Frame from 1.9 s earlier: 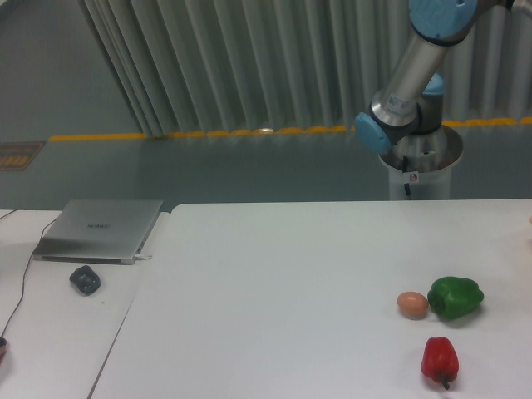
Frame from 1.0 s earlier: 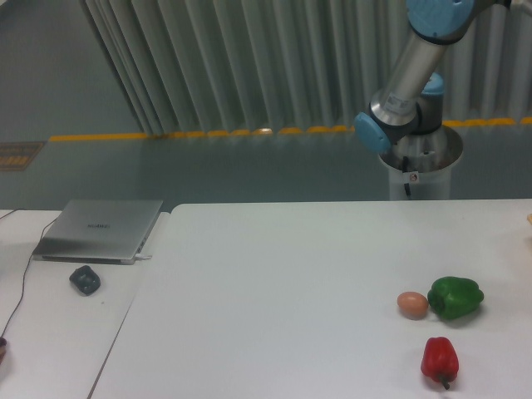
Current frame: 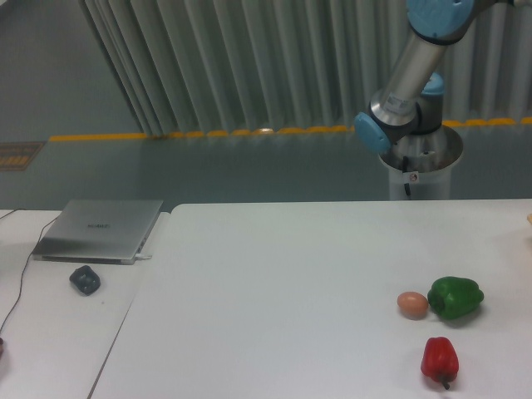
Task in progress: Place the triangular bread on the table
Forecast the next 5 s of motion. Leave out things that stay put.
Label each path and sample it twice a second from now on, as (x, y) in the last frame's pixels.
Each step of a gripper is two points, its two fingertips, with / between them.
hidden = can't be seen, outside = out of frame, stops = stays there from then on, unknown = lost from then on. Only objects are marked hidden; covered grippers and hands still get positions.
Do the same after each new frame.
triangular bread: hidden hidden hidden hidden hidden hidden hidden hidden (510, 312) (507, 317) (505, 323)
gripper: outside outside outside outside outside outside outside outside (530, 301)/(514, 293) (525, 311)/(503, 298) outside/(495, 287)

